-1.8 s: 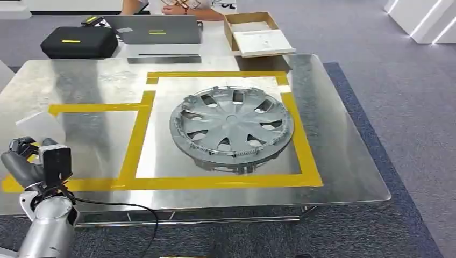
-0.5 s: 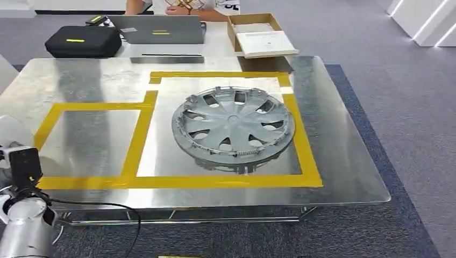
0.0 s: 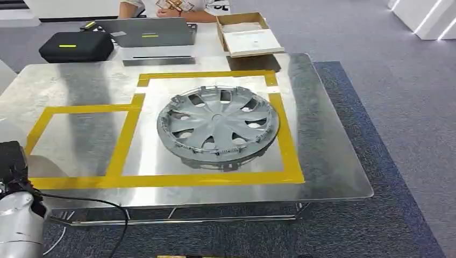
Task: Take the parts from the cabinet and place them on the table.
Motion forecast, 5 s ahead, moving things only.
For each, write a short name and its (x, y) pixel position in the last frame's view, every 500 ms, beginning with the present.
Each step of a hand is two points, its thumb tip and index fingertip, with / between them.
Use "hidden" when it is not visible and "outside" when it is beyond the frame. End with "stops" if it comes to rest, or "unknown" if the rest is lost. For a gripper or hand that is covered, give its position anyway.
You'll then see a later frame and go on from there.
white plastic mirror cover: (4, 143) (7, 138) (26, 137) (34, 136) (38, 134) (45, 128) (54, 118) (62, 109) (70, 98) (77, 86) (84, 76)
five-fingered robot hand: (6, 145)/(0, 150) (11, 140)/(0, 139) (18, 144)/(1, 143) (22, 137)/(4, 133) (26, 124)/(7, 114) (43, 117)/(24, 101) (71, 116)/(49, 93) (98, 114)/(75, 85) (114, 118)/(92, 86) (122, 123)/(102, 93) (127, 127)/(108, 98)

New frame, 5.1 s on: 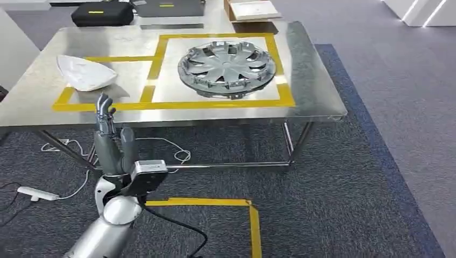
white plastic mirror cover: (85, 73) (100, 60) (104, 53) (117, 37) (116, 30) (110, 27) (88, 30) (66, 30) (38, 37) (13, 41) hidden
five-fingered robot hand: (128, 128)/(109, 99) (131, 131)/(112, 102) (133, 135)/(116, 105) (137, 138)/(121, 109) (140, 143)/(132, 120) (137, 152)/(132, 133) (107, 181)/(98, 169) (81, 227)/(68, 223) outside outside outside

